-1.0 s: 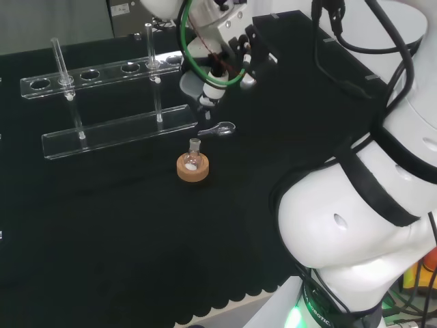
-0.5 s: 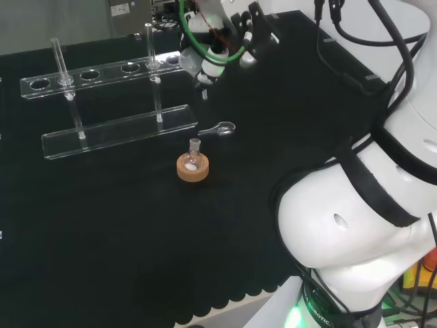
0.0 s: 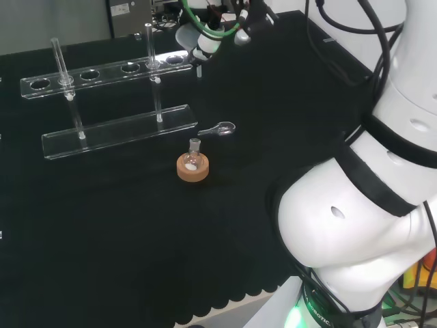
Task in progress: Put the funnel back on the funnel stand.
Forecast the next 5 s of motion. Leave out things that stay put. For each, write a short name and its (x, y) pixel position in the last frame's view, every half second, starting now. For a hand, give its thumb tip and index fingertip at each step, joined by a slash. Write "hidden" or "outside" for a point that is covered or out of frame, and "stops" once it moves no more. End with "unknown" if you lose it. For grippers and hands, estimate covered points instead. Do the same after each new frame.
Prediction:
translucent plastic funnel: (191, 45) (188, 25) (182, 25) (176, 24) (174, 23) (173, 21) (170, 22) (164, 21) (163, 21) (166, 24) (167, 28)
five-fingered robot hand: (193, 61)/(196, 33) (189, 40)/(193, 14) (183, 39)/(187, 13) (177, 37)/(181, 13) (175, 36)/(180, 11) (172, 35)/(178, 10) (169, 37)/(175, 11) (162, 36)/(169, 10) (162, 37)/(169, 11) (164, 39)/(171, 13) (165, 43)/(173, 17)

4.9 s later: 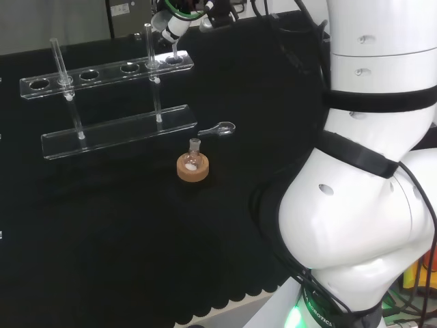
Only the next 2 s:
translucent plastic funnel: (167, 27) (170, 34) (170, 38) (172, 49) (173, 53)
five-fingered robot hand: (165, 42)/(172, 16) (167, 47)/(175, 22) (167, 52)/(174, 24) (162, 52)/(170, 25) (164, 52)/(171, 24)

